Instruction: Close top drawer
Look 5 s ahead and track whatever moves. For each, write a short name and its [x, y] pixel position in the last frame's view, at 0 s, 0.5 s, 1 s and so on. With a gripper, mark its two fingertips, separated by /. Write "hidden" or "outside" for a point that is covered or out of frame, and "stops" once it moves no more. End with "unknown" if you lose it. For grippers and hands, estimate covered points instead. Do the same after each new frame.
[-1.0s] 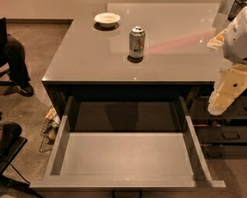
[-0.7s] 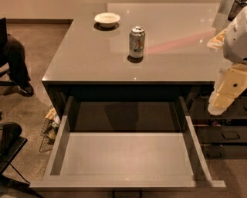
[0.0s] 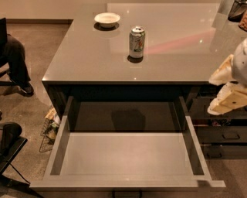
gray drawer with metal handle: [127, 145] [127, 145] [127, 145] [127, 145] [127, 145] [127, 145] [127, 145] [127, 145] [127, 145] [127, 138] [127, 130]
white and yellow robot gripper: [210, 81]/[210, 111] [213, 96]/[213, 106] [213, 100]/[213, 104] [216, 133]/[217, 138] [230, 189]/[231, 195] outside outside outside [183, 196]/[183, 196] [176, 190]/[176, 193] [167, 174]/[167, 178]

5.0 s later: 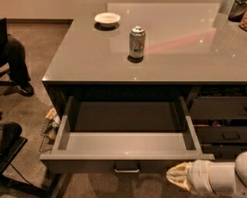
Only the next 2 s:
gray drawer with metal handle: [127, 130] [126, 118] [126, 114] [126, 102] [126, 102]
white and yellow robot gripper: [167, 174]/[167, 178] [162, 161]/[162, 164] [157, 149]/[157, 153] [153, 139]/[153, 142] [151, 135]/[152, 139]

